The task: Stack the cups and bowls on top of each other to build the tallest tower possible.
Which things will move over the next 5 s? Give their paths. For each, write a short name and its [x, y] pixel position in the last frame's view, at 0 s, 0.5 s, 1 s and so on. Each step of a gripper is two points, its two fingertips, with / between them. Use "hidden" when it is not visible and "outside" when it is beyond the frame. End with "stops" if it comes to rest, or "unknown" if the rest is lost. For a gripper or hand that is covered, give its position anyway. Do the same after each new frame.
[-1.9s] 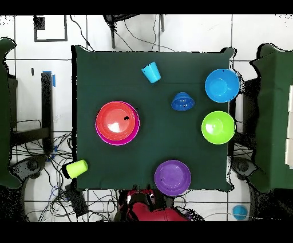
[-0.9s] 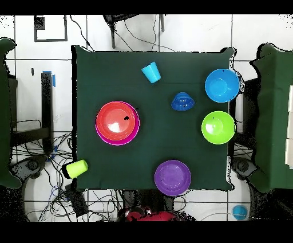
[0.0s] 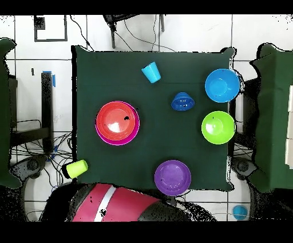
gripper: [137, 199]/[146, 198] [137, 196]/[145, 195] [138, 194]/[146, 194] [138, 193]/[146, 193] [140, 193]/[148, 193] [141, 192]/[149, 192] [143, 191]/[151, 191] [146, 191]/[154, 191] [146, 189]/[154, 189] [148, 187]/[156, 187] [147, 187]/[155, 187]

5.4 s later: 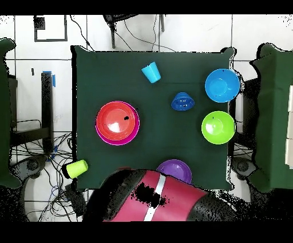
purple bowl: [174, 177] [175, 176] [178, 173] [179, 172] [179, 172] [180, 171] [181, 170] stops
gripper: [147, 188]/[155, 188] [149, 186]/[157, 185] [152, 183]/[160, 183] [152, 182]/[160, 182] [151, 181]/[158, 180] [152, 179]/[160, 178] [152, 175]/[160, 175] [152, 175]/[160, 174] [153, 175]/[160, 174] [152, 174]/[160, 174] [149, 173]/[157, 172]

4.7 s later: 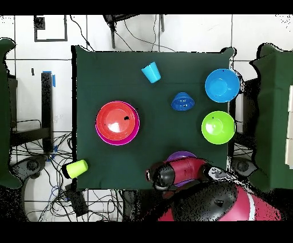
purple bowl: [182, 169] [182, 169] [183, 169] [183, 169] [183, 169] [183, 169] [183, 169] [183, 171] [184, 173] [186, 173] [187, 173]
gripper: [151, 174]/[159, 173] [147, 173]/[155, 172] [144, 174]/[151, 172] [143, 175]/[151, 173] [145, 170]/[153, 168] [147, 169]/[156, 168] [152, 168]/[160, 168] [155, 165]/[163, 165] [156, 163]/[164, 163] [157, 164]/[165, 164] [158, 165]/[166, 165]

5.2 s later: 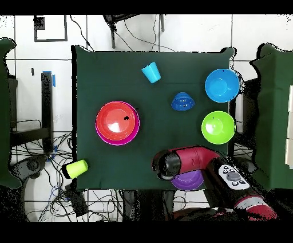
purple bowl: [187, 173] [187, 173] [187, 173] [187, 174] [184, 177] [182, 179] stops
gripper: [159, 164]/[167, 164] [161, 163]/[170, 163] [161, 164]/[169, 163] [161, 163]/[169, 162] [163, 160]/[171, 160] [166, 159]/[175, 159] [167, 158]/[176, 158] [162, 160]/[171, 160] [151, 167]/[160, 166] [152, 171]/[160, 169] [152, 173]/[160, 172]

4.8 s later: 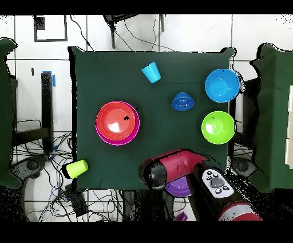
purple bowl: [180, 179] [180, 179] [180, 179] [180, 179] [180, 179] [180, 179] [179, 178] [178, 178] [182, 182] stops
gripper: [152, 171]/[160, 170] [152, 175]/[161, 174] [156, 178]/[164, 177] [161, 182]/[169, 180] [161, 187]/[169, 185] [159, 188]/[167, 186] [159, 188]/[167, 187] [161, 189]/[168, 188] [164, 188]/[166, 188] stops

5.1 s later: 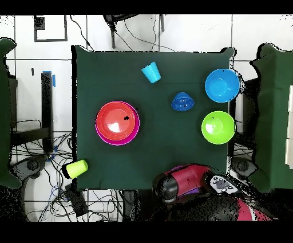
purple bowl: [183, 182] [179, 181] [173, 179] [168, 174] [166, 165] [163, 162] [160, 163] [149, 160] [137, 157] [122, 151] [114, 152]
gripper: [165, 186]/[165, 186] [162, 185]/[162, 185] [158, 180]/[159, 180] [155, 177]/[155, 177] [150, 172]/[150, 172] [146, 168]/[146, 168] [143, 168]/[143, 168] [132, 167]/[132, 167] [119, 165]/[119, 165] [105, 160]/[105, 160] [95, 160]/[95, 160]

